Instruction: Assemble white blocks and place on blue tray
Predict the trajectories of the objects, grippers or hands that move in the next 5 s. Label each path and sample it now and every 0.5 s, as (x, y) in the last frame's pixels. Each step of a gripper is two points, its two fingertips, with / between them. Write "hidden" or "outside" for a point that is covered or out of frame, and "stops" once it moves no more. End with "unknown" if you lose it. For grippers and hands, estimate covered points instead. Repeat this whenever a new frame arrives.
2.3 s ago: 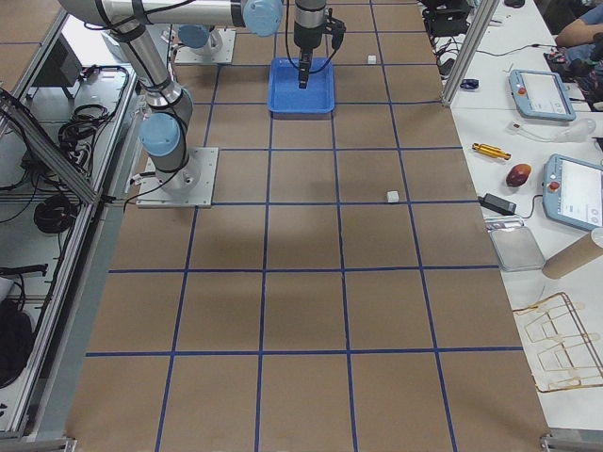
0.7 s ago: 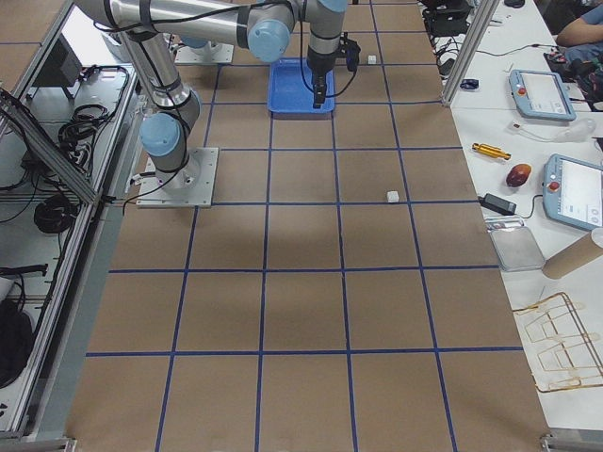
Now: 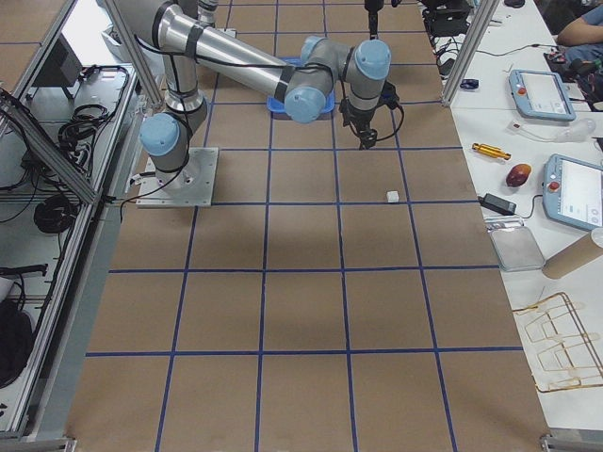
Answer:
small white block: hidden hidden (372, 59) (373, 58) (367, 56) (346, 56) (327, 61) (313, 71) hidden hidden hidden
robot's left gripper: (372, 33)/(373, 44) (375, 47)/(376, 59) (373, 55)/(374, 67) (374, 59)/(374, 64) (372, 55)/(372, 59) (351, 53)/(351, 57) (326, 60)/(327, 65) (317, 69)/(317, 75) (307, 77)/(308, 82) (304, 82)/(305, 87) (302, 83)/(303, 90)
robot's right gripper: (350, 130)/(366, 151) (366, 159)/(389, 175) (368, 177)/(395, 184) (374, 182)/(401, 187) (381, 189)/(407, 192) (384, 197)/(409, 198) (382, 199)/(407, 199) (381, 201)/(404, 199) (380, 199)/(402, 198) (383, 199)/(398, 198) (386, 196)/(396, 195)

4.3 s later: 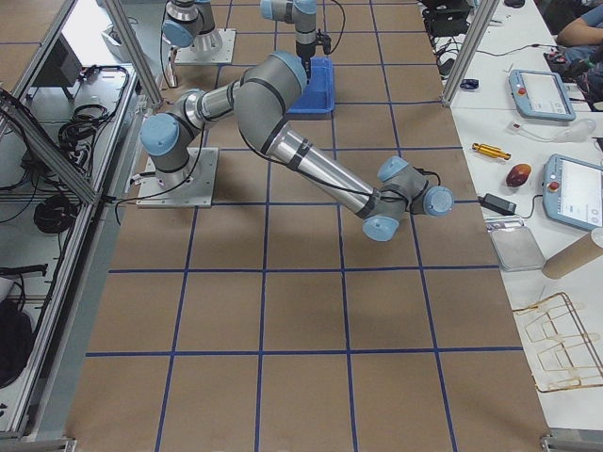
robot's left gripper: (306, 80)/(306, 85) (303, 83)/(303, 89) (303, 78)/(304, 90) (310, 65)/(310, 77) (308, 44)/(309, 57) (304, 36)/(305, 49) (316, 26)/(317, 36) (314, 35)/(316, 45) (309, 50)/(310, 56) (304, 71)/(304, 72) (305, 78)/(305, 79)
robot's right gripper: (381, 199)/(401, 198) (385, 199)/(395, 198) (387, 185)/(397, 185) (384, 152)/(394, 152) (374, 126)/(384, 127) (348, 110)/(358, 111) (315, 100)/(325, 101) (301, 93)/(310, 94) (296, 91)/(305, 92) (294, 94)/(303, 95) (294, 96)/(303, 97)

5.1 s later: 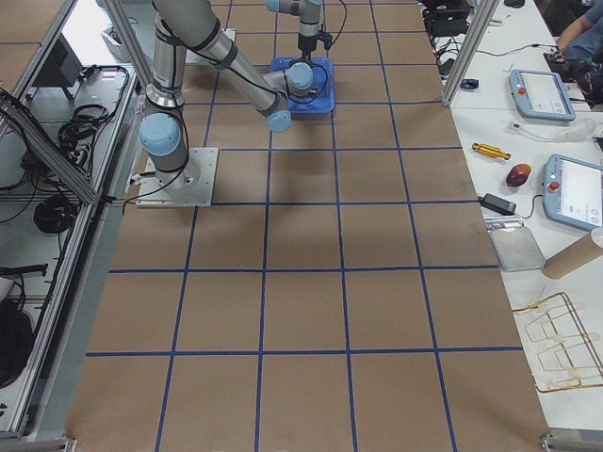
robot's right gripper: (295, 96)/(303, 96) (297, 96)/(306, 97) (298, 95)/(306, 95) (297, 94)/(305, 94) (297, 94)/(306, 95) (297, 94)/(306, 95) (296, 94)/(307, 95) (293, 95)/(313, 97) (301, 90)/(321, 95) (309, 79)/(327, 90) (321, 67)/(335, 84)

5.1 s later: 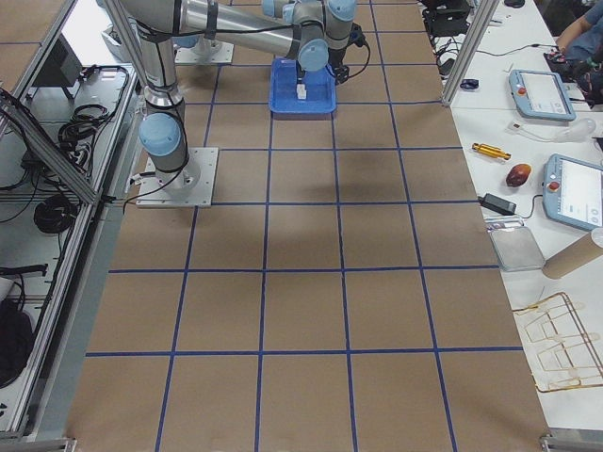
robot's left gripper: (299, 85)/(299, 85) (300, 86)/(300, 86) (300, 87)/(300, 87) (300, 87)/(300, 87) (301, 88)/(301, 88) (301, 88)/(301, 88) (301, 88)/(301, 88) (301, 88)/(301, 88) (301, 88)/(301, 88) (304, 85)/(304, 86) (313, 74)/(313, 75)
robot's right gripper: (323, 66)/(337, 84) (321, 62)/(333, 82) (321, 73)/(330, 93) (321, 70)/(326, 90) (321, 68)/(323, 88) (321, 67)/(322, 86) (323, 67)/(324, 86) (325, 66)/(325, 86) stops

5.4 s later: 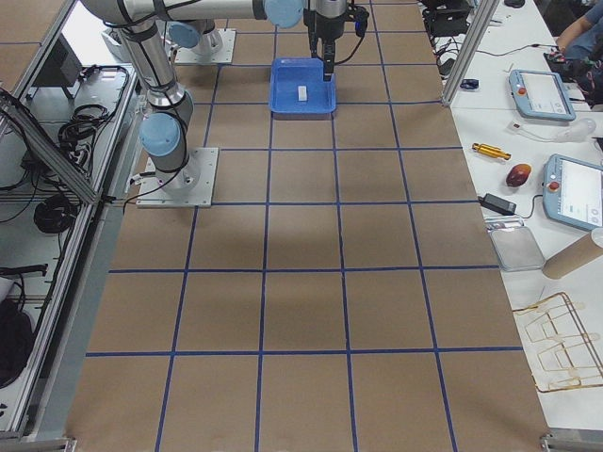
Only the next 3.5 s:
robot's left gripper: (315, 57)/(315, 60) (315, 26)/(314, 29) outside outside outside outside stops

